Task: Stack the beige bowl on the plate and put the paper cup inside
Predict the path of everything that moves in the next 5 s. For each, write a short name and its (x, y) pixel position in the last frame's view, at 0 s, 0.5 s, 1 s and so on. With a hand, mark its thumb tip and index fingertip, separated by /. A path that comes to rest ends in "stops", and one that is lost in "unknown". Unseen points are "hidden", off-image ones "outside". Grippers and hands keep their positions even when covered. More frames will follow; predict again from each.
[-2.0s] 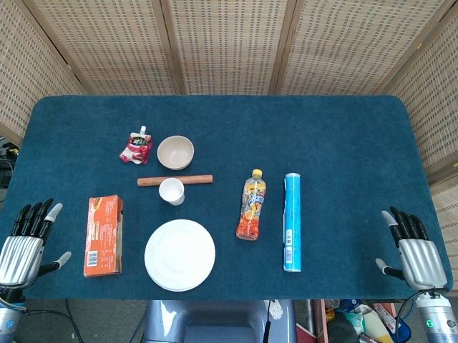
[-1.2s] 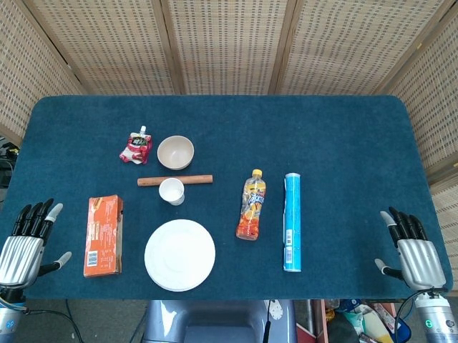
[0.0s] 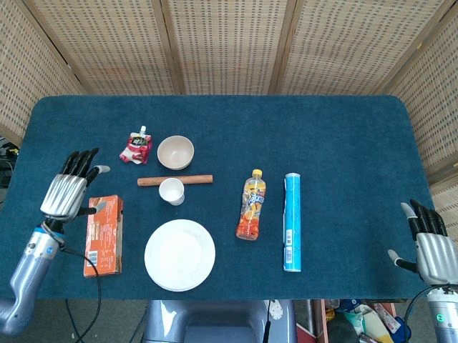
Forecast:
beige bowl: (175, 152) (175, 152) (175, 152) (175, 152) (175, 153) (168, 149) (166, 146) (165, 156) (159, 195) (170, 223) (176, 243)
left robot hand: (105, 203)/(109, 169) (127, 174)/(131, 146) (143, 170)/(148, 147) (154, 172)/(160, 155) (162, 172)/(165, 160) (164, 166)/(166, 161) (161, 164)/(161, 159) (157, 176)/(158, 171) (146, 215)/(147, 211) (156, 240)/(159, 236) (162, 256)/(166, 253)
right robot hand: (389, 251)/(401, 204) (398, 249)/(414, 202) (405, 247)/(424, 201) (410, 246)/(432, 200) (413, 245)/(436, 200) (413, 245)/(437, 200) (410, 246)/(433, 200) (408, 246)/(431, 200) (410, 247)/(434, 201) (412, 247)/(437, 200) (413, 246)/(440, 200)

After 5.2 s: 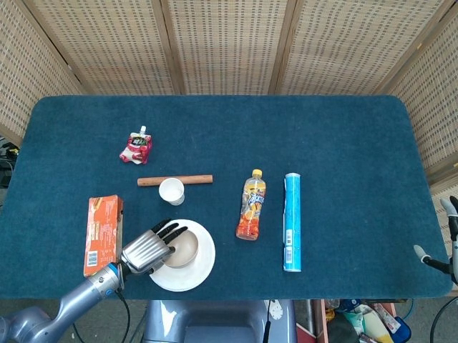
white paper cup: (172, 191) (172, 191) (172, 191) (172, 191) (172, 191) (172, 191) (172, 191) (174, 188) (178, 194) (182, 214) (186, 244)
left robot hand: (164, 261)/(168, 257) (160, 262)/(169, 252) (157, 264)/(174, 244) (147, 227)/(160, 206) (142, 198)/(151, 180) (152, 201)/(160, 187) (160, 201)/(164, 193) (165, 197)/(168, 192) (169, 203)/(171, 199) (171, 224)/(174, 219) (174, 254)/(178, 250)

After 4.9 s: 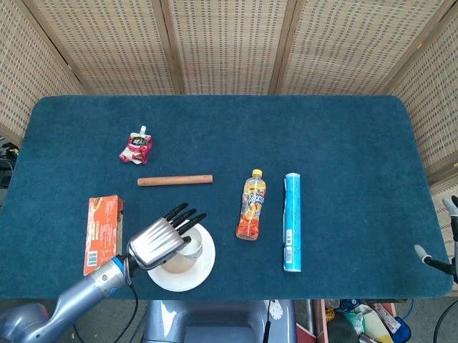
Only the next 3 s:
white paper cup: (188, 242) (180, 248) (176, 249) stops
left robot hand: (175, 252)/(180, 248) (168, 257)/(172, 253) (164, 257)/(168, 252) (162, 256)/(171, 246) (154, 250)/(173, 224) (134, 229)/(149, 184) (102, 235)/(99, 185)
right robot hand: (415, 246)/(443, 199) (415, 246)/(443, 199) (415, 246)/(443, 199) (415, 246)/(443, 199) (414, 246)/(441, 199) (407, 246)/(432, 199) (394, 247)/(412, 199)

